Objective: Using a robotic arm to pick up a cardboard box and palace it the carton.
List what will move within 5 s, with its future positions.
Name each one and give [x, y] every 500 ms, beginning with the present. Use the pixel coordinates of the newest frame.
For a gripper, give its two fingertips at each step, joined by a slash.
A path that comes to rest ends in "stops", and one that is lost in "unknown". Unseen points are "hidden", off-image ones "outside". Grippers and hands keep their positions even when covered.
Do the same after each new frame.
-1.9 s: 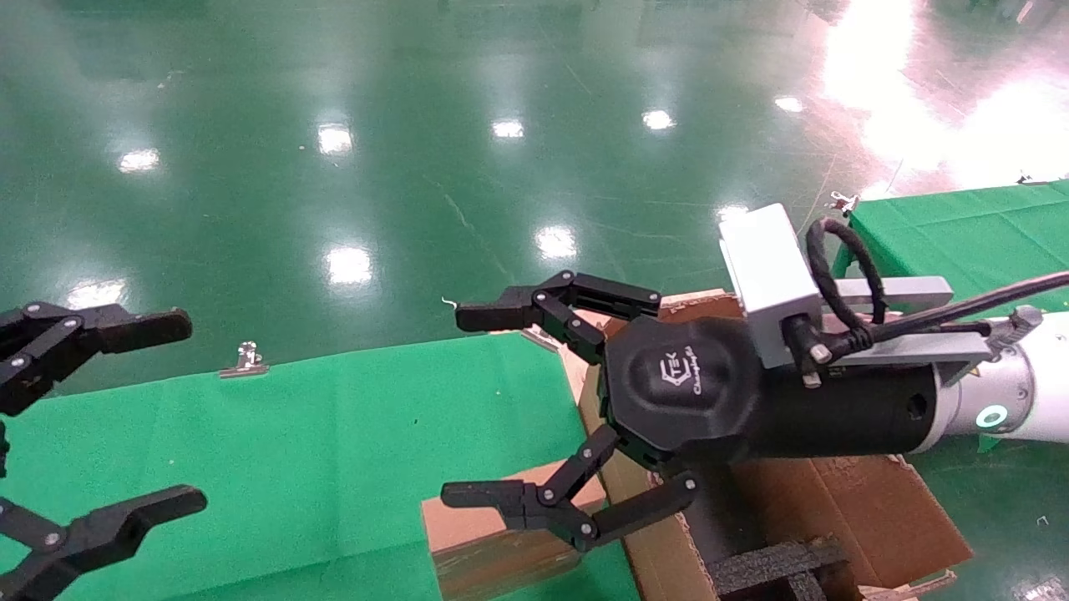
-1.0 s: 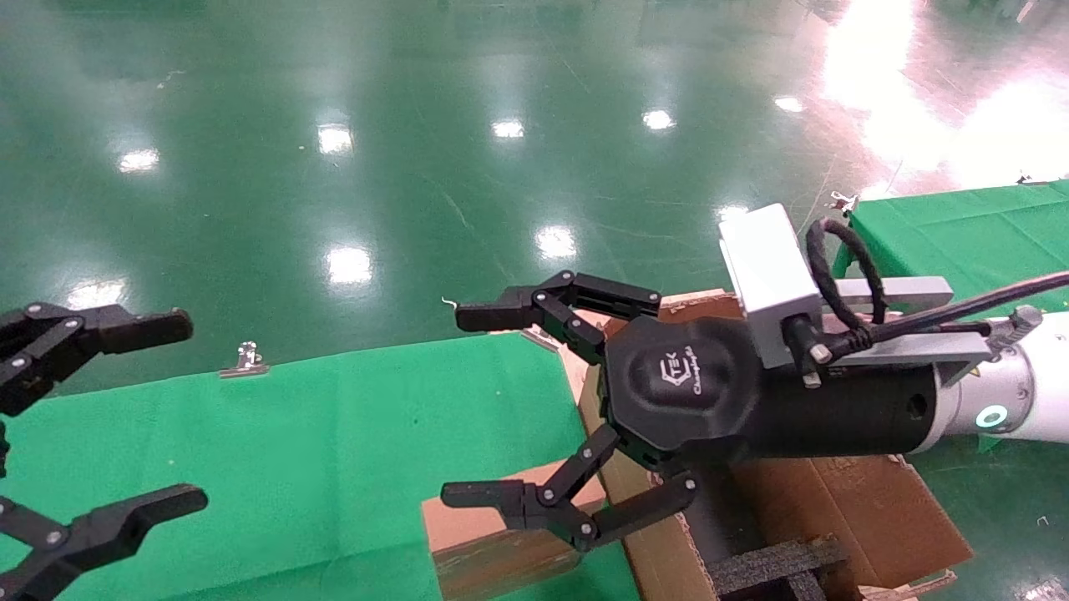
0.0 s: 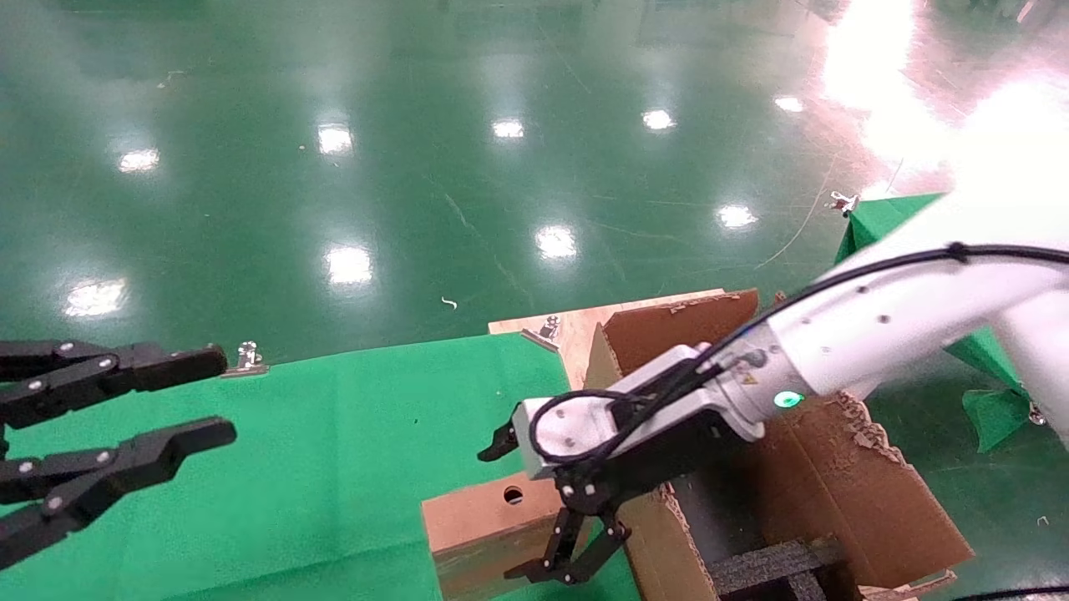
small brown cardboard box: [511, 531] [511, 531] [511, 531] [508, 518] [494, 457] [481, 395] [580, 338] [718, 297] [777, 352] [811, 389] [829, 397]
robot's left gripper: [90, 469]/[85, 394] [97, 438]/[95, 418] [97, 436]/[95, 419] [93, 460]/[88, 399] [71, 506]/[63, 371] [52, 529]/[45, 361] stops
robot's right gripper: [515, 562]/[492, 470] [555, 552]/[521, 474] [565, 549]/[528, 476] [559, 547]/[527, 482] [546, 534]/[528, 495] [520, 400]/[511, 375] [566, 274]/[560, 248] [751, 292]/[751, 269] [843, 366]/[844, 345] [844, 366]/[847, 349] [850, 370]/[861, 362]

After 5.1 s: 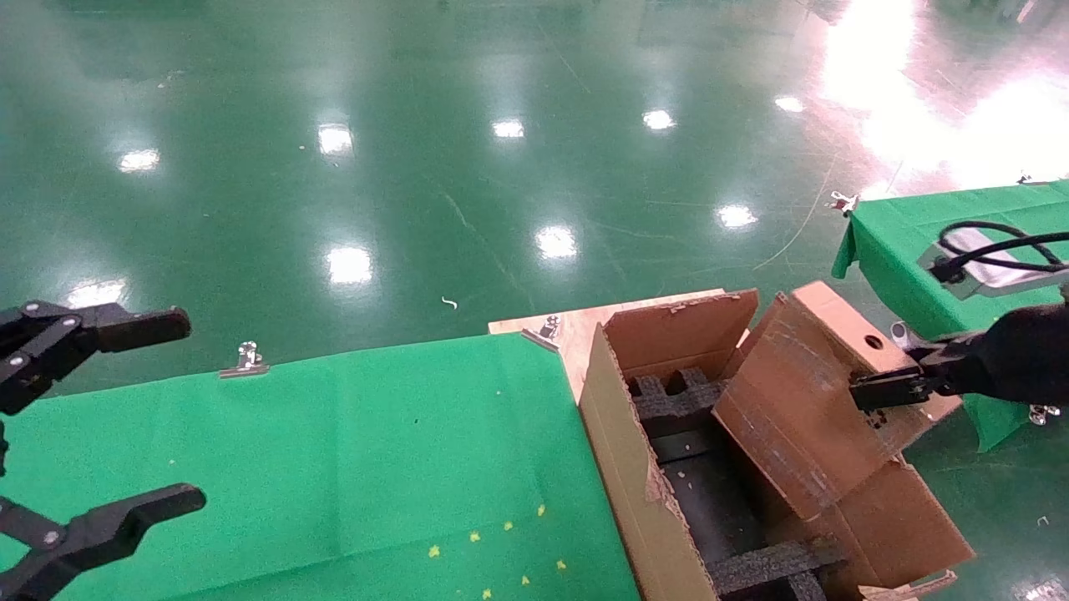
small brown cardboard box: [833, 399] [835, 402] [832, 416] [828, 430] [825, 444] [810, 436] [805, 426] [794, 440] [787, 455] [784, 466] [781, 470]
robot's right gripper: [852, 373]/[865, 366] [861, 377]/[874, 372] [865, 392]/[879, 387] [853, 409]/[866, 405] [833, 413]/[846, 409] [815, 390]/[827, 386] [812, 393]/[824, 389] [798, 415]/[810, 412] [787, 444]/[798, 441] [785, 465]/[796, 461] [781, 470]/[792, 466]

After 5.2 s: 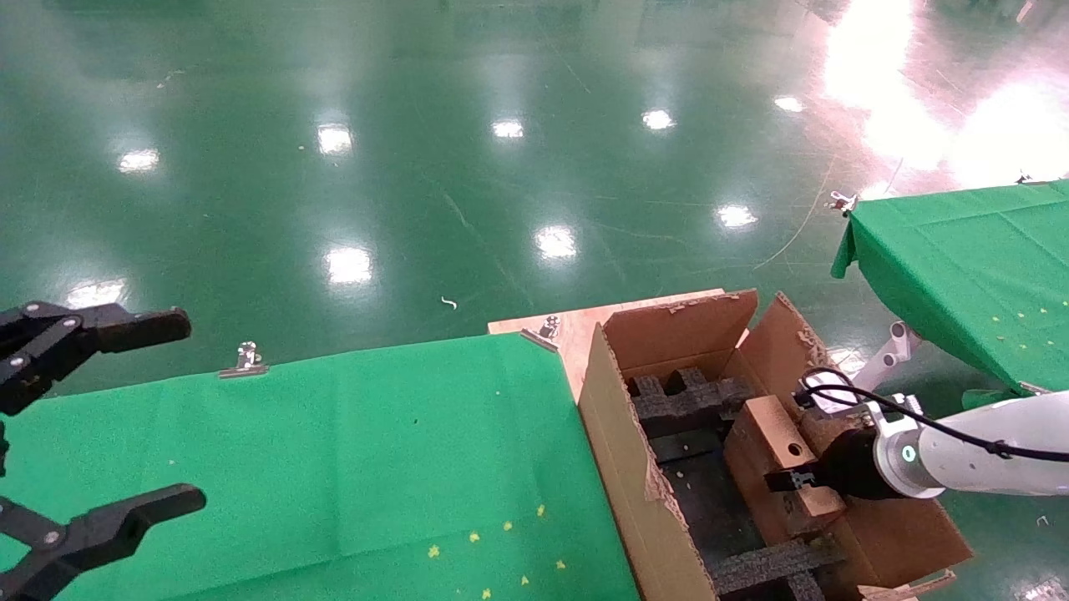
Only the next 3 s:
small brown cardboard box: [780, 471] [777, 474] [760, 489] stops
robot's right gripper: [780, 467]/[793, 463] [768, 438]/[796, 430] [716, 334]/[762, 321] [624, 310]/[674, 305] [597, 319]/[644, 311] [535, 355]/[577, 323] [484, 396]/[516, 333]

